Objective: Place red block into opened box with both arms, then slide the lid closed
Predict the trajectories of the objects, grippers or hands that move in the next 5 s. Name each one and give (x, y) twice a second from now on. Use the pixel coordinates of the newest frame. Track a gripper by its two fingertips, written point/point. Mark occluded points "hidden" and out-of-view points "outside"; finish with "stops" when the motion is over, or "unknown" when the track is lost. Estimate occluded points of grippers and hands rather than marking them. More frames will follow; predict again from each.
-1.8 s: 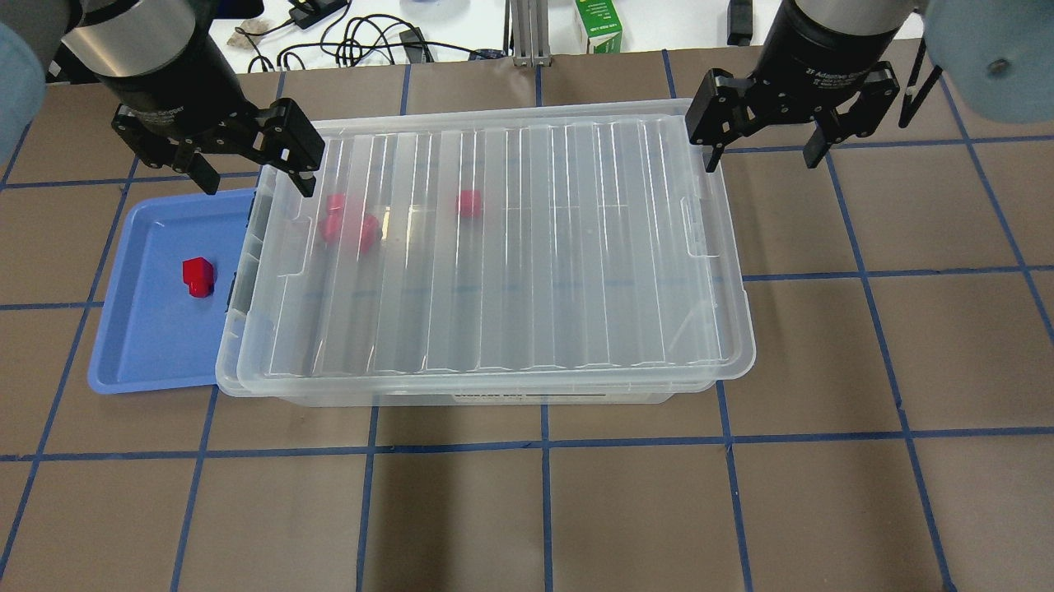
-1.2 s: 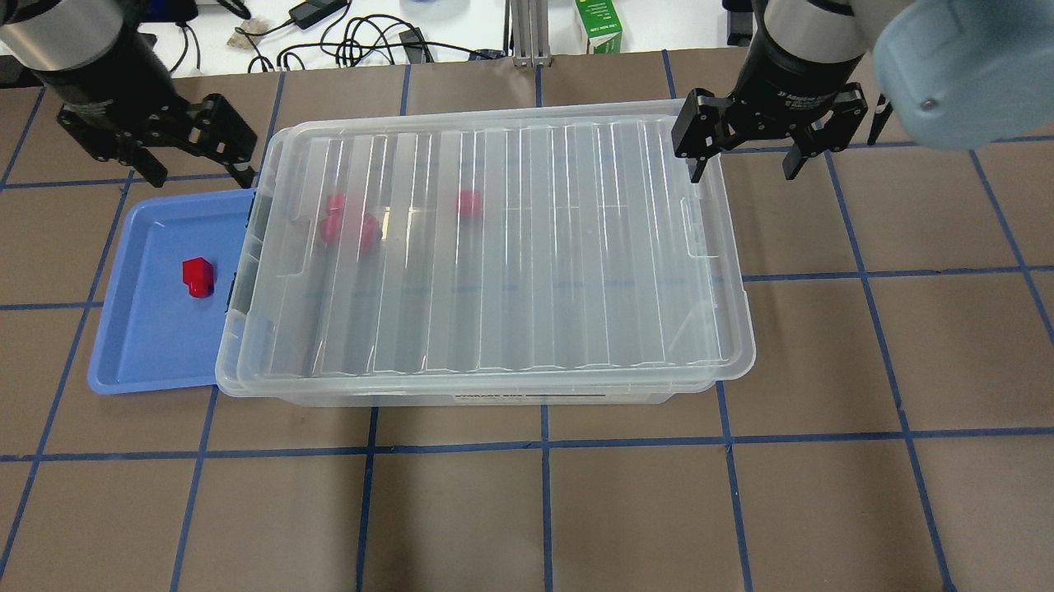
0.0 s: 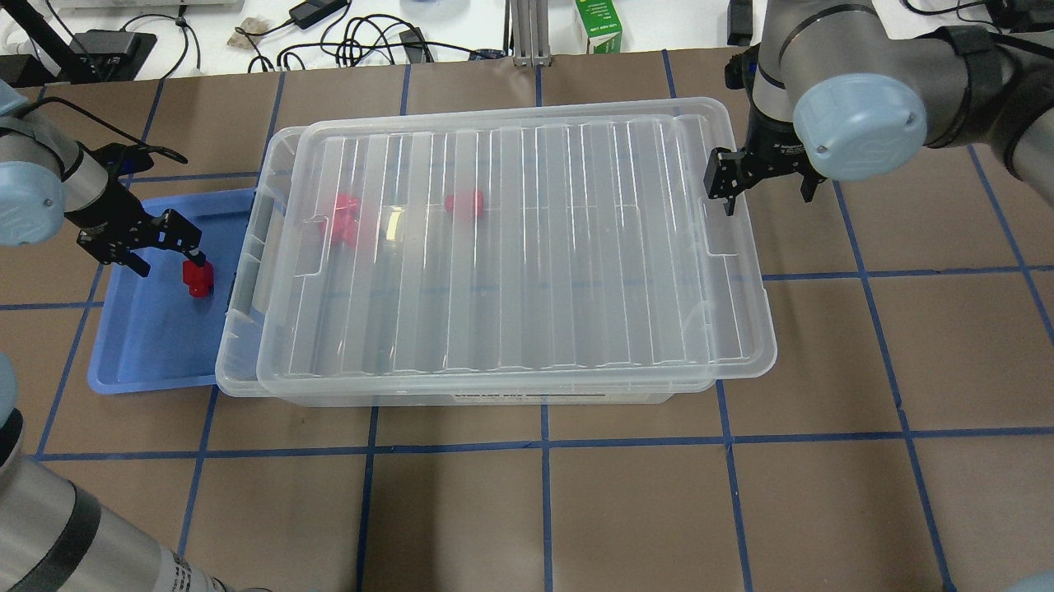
clear plastic lid: (512, 245) (551, 244) (608, 241) (639, 240) (645, 240) stops
red block: (198, 276) (198, 276) (198, 276) (180, 251) (147, 203) (178, 201) (253, 232) (323, 262) (336, 288) (349, 314) (357, 331)
robot's left gripper: (147, 270)/(199, 260) (157, 279)/(208, 269) (175, 289)/(216, 279) (186, 284)/(205, 280) (140, 227)/(163, 225) (170, 167)/(196, 168) (287, 234)/(313, 234) (323, 279)/(346, 279) (337, 310)/(359, 309) (342, 325)/(365, 323) (311, 291)/(371, 286)
robot's right gripper: (731, 208)/(801, 196) (776, 202)/(848, 191) (837, 197)/(908, 183) (858, 197)/(930, 184) (852, 180)/(925, 169) (813, 140)/(895, 143) (724, 163)/(815, 172) (728, 177)/(821, 183) (727, 179)/(820, 185) (740, 175)/(832, 177) (863, 157)/(954, 156)

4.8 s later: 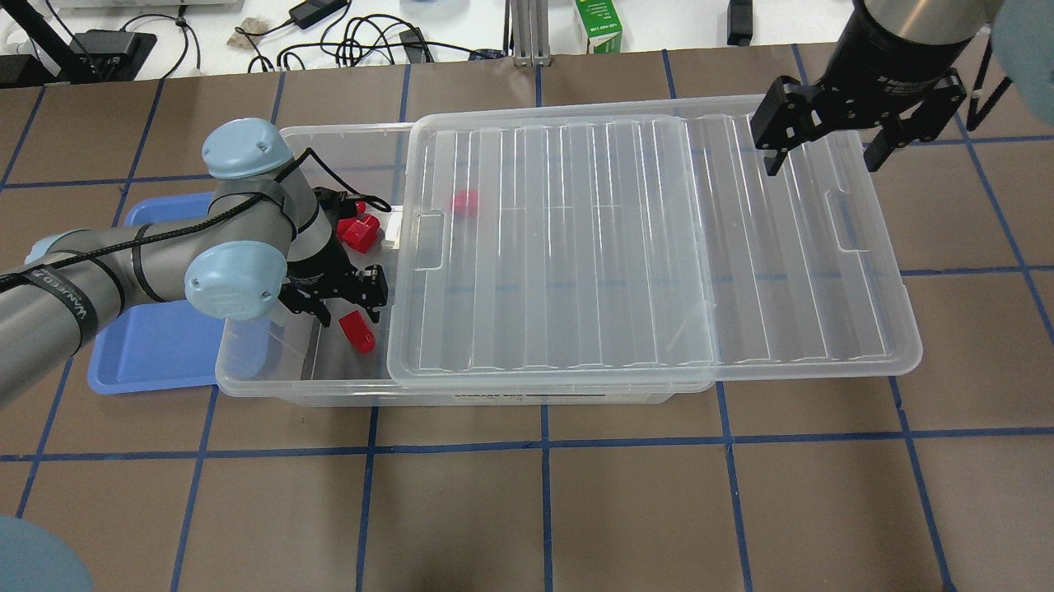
clear plastic lid: (647, 240) (647, 240) (645, 240) (619, 241) (592, 241) (545, 243) (502, 246) (484, 247) stops
robot's left gripper: (324, 312)/(374, 308) (286, 241)/(352, 236) (267, 197)/(346, 195) (276, 188)/(359, 189) (265, 185)/(350, 187) (236, 181)/(323, 181) stops
robot's right gripper: (808, 161)/(899, 159) (929, 168)/(1013, 162) (905, 223)/(979, 216) (886, 243)/(957, 237) (854, 241)/(923, 233) (784, 239)/(852, 231) (736, 240)/(804, 233) (745, 194)/(821, 187) (699, 165)/(791, 162) (691, 184)/(784, 182) (692, 182)/(785, 179)

